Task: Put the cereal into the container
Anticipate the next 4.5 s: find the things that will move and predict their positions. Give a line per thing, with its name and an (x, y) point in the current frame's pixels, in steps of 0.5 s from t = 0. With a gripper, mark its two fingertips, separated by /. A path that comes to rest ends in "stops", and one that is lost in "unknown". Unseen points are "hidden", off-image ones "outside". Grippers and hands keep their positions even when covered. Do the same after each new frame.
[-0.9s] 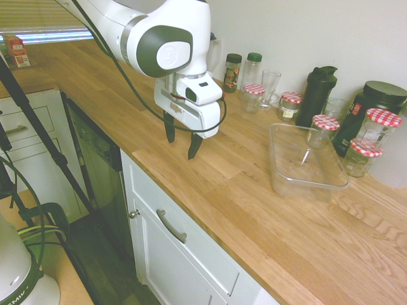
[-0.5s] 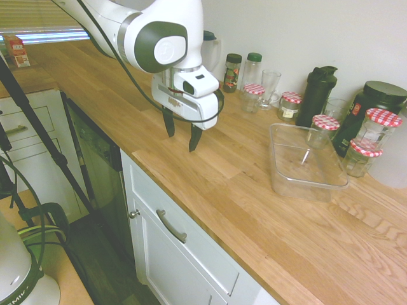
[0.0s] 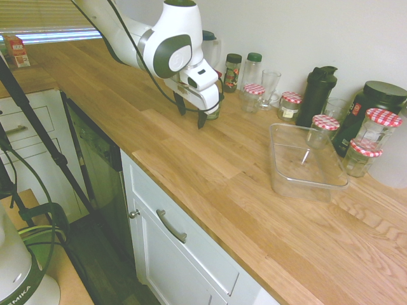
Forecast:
small green-labelled cereal canister: (211, 105) (211, 105) (211, 105) (211, 104) (211, 104) (240, 83) (280, 95) (300, 127) (303, 144) (306, 154)
gripper: (202, 125)/(185, 113) (209, 118)/(192, 108) (216, 111)/(199, 103) (219, 111)/(202, 103) (218, 110)/(203, 103) (239, 91)/(224, 84) (291, 102)/(274, 93) (309, 134)/(292, 122) (311, 151)/(295, 138) (313, 164)/(298, 150)

